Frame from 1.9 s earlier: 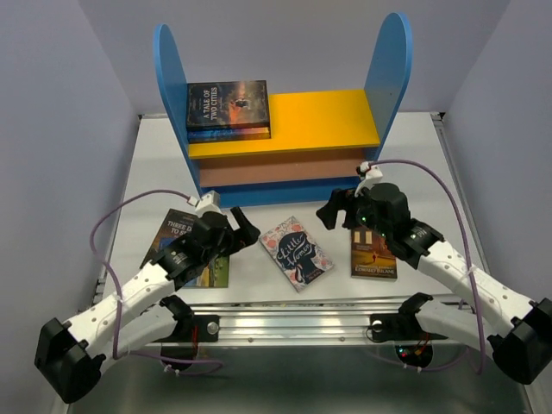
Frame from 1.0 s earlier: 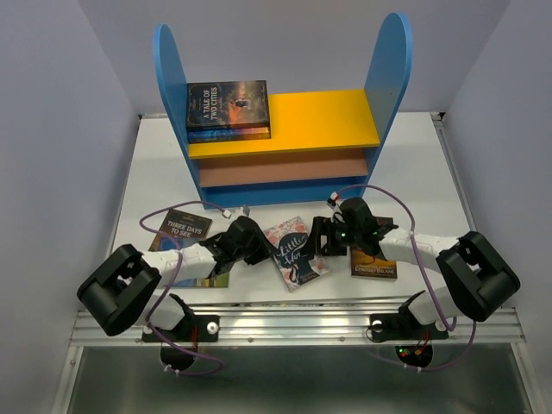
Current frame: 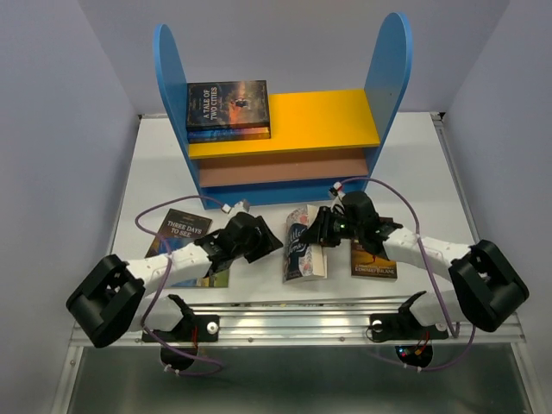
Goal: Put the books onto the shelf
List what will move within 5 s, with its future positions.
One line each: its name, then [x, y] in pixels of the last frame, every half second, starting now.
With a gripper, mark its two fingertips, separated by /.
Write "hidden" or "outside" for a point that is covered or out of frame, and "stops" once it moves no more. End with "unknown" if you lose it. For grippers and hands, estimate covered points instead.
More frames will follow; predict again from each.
floral Little Women book: [305, 244] [309, 203] [300, 197] [290, 192] [276, 177] [254, 107] [233, 73] [226, 93] [223, 98] stops
robot's left gripper: [268, 251]/[281, 244] [257, 208]/[280, 205] [268, 197]/[280, 208] [275, 206]/[278, 226] [273, 209]/[275, 214] [259, 130]/[263, 129] [255, 94]/[259, 87] [242, 105]/[244, 96] [238, 113]/[241, 89] [238, 122]/[242, 91] [247, 145]/[262, 120]
robot's right gripper: [298, 240]/[302, 241] [304, 205]/[308, 204] [304, 194]/[306, 191] [291, 191]/[291, 190] [292, 177]/[299, 171] [341, 149]/[365, 153] [340, 157]/[366, 161] [342, 158]/[367, 161] [340, 158]/[366, 161] [335, 161]/[361, 162] [331, 178]/[357, 181]

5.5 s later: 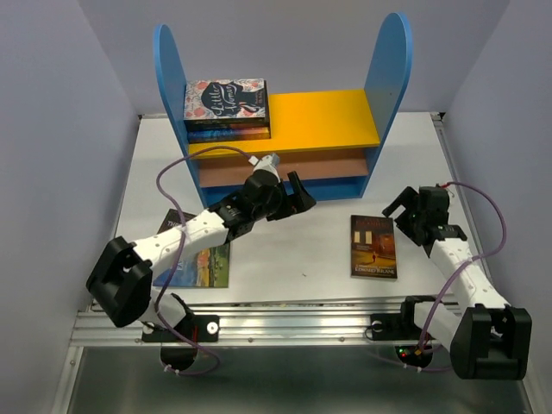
brown Edward Tulane book: [373, 247] [366, 246] [352, 245] [351, 237] [353, 236] [351, 228] [345, 209] [342, 200] [332, 183] [281, 112] [239, 71]
robot's left gripper: [290, 208]/[314, 201] [327, 226]/[350, 226] [331, 238]/[349, 238] [331, 242]/[340, 241] [330, 242]/[339, 242] [314, 239]/[336, 239] [312, 223]/[327, 227] [326, 219]/[328, 220] [325, 211]/[326, 212] [297, 130]/[300, 129] [249, 88]/[251, 84]
robot's right gripper: [383, 211]/[404, 230] [373, 233]/[394, 250] [355, 235]/[371, 250] [356, 224]/[363, 231] [363, 234]/[363, 234] [363, 221]/[364, 221] [359, 205]/[360, 205] [359, 200]/[359, 200] [362, 188]/[372, 191] [377, 184]/[397, 189] [375, 185]/[395, 191]

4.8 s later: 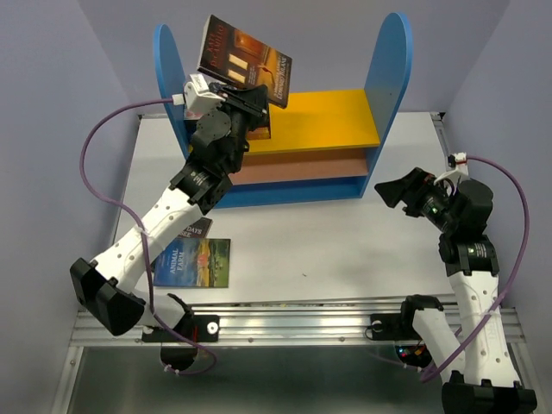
brown Edward Tulane book: [245, 62] [231, 82] [223, 89] [224, 95] stops
robot's left gripper: [260, 89]/[263, 86] [243, 98]/[245, 95] [238, 103]/[239, 97] [238, 114]/[242, 96] [229, 123]/[236, 96] [249, 200]/[269, 182] [193, 251]/[208, 227] [174, 256]/[187, 230] stops
robot's right gripper: [376, 185]/[396, 191] [374, 186]/[394, 192] [374, 187]/[393, 193] [373, 187]/[393, 193] [372, 187]/[391, 193] [342, 205]/[359, 204] [267, 253]/[280, 237] [228, 252]/[237, 234] [215, 257]/[224, 240] [212, 254]/[218, 248] [216, 263]/[220, 260]

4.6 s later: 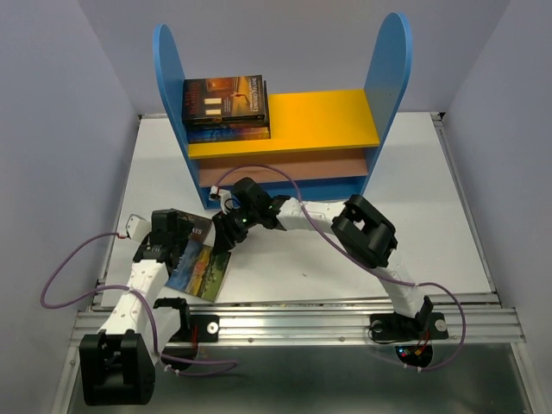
blue and green Animal Farm book: [190, 269] [189, 272] [188, 273] [187, 273] [199, 267] [249, 237] [275, 221] [273, 216] [272, 212] [272, 214] [275, 207]
robot's left gripper: [175, 253]/[186, 227] [176, 253]/[187, 227] [177, 253]/[187, 227] [178, 253]/[188, 227] [186, 239]/[199, 215] [210, 241]/[225, 222] [231, 240]/[242, 225] [245, 238]/[251, 224] [254, 231]/[255, 217] [256, 220]/[256, 219] [260, 220]/[260, 220]
robot's right gripper: [213, 254]/[219, 249] [220, 267]/[225, 265] [223, 277]/[228, 276] [215, 271]/[217, 271] [230, 270]/[230, 270] [269, 246]/[269, 246] [277, 221]/[277, 221] [274, 212]/[274, 212] [273, 212]/[273, 212] [279, 219]/[279, 219] [303, 222]/[322, 219]

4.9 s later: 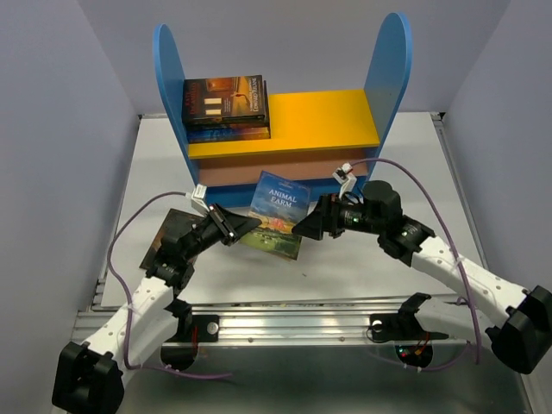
blue and green Animal Farm book: [275, 216] [277, 175] [271, 111] [247, 97] [234, 101] [231, 105] [234, 105] [235, 104] [233, 100] [229, 92] [224, 84]
robot's left gripper: [259, 220]/[259, 220] [256, 199]/[257, 199] [254, 117]/[255, 116] [255, 109]/[256, 107] [233, 112]/[234, 110] [229, 122]/[238, 90] [231, 124]/[248, 98] [241, 127]/[260, 104] [240, 126]/[262, 106] [238, 150]/[264, 140] [205, 185]/[229, 171]
robot's right gripper: [292, 228]/[306, 224] [332, 203]/[358, 204] [334, 204]/[361, 206] [332, 204]/[359, 205] [330, 205]/[357, 206] [330, 205]/[357, 206] [305, 197]/[330, 193] [285, 147]/[295, 143] [274, 109]/[281, 106] [268, 90]/[275, 87] [263, 86]/[275, 79]

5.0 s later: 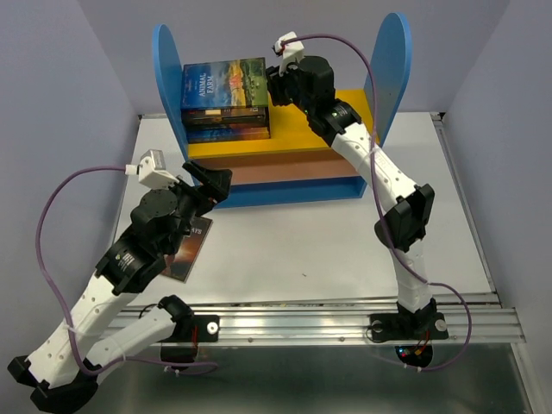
dark Three Days to See book: [177, 245] [177, 245] [177, 245] [177, 245] [185, 252] [198, 263] [206, 269] [207, 270] [208, 269] [208, 267] [210, 264]
robot's left gripper: [205, 185]/[229, 171] [177, 216]/[198, 193] [175, 225]/[195, 200] [150, 233]/[163, 207] [148, 235]/[159, 210] [176, 235]/[187, 212] [196, 244]/[209, 221] [184, 245]/[198, 221] [197, 253]/[212, 231] [199, 249]/[214, 226] [199, 248]/[213, 225]
robot's right gripper: [263, 86]/[275, 79] [260, 86]/[278, 73] [271, 101]/[301, 89] [283, 175]/[312, 168] [251, 232]/[273, 223] [241, 243]/[263, 236] [233, 256]/[254, 254] [231, 260]/[251, 259] [231, 265]/[250, 264] [224, 264]/[242, 266] [228, 263]/[235, 264]

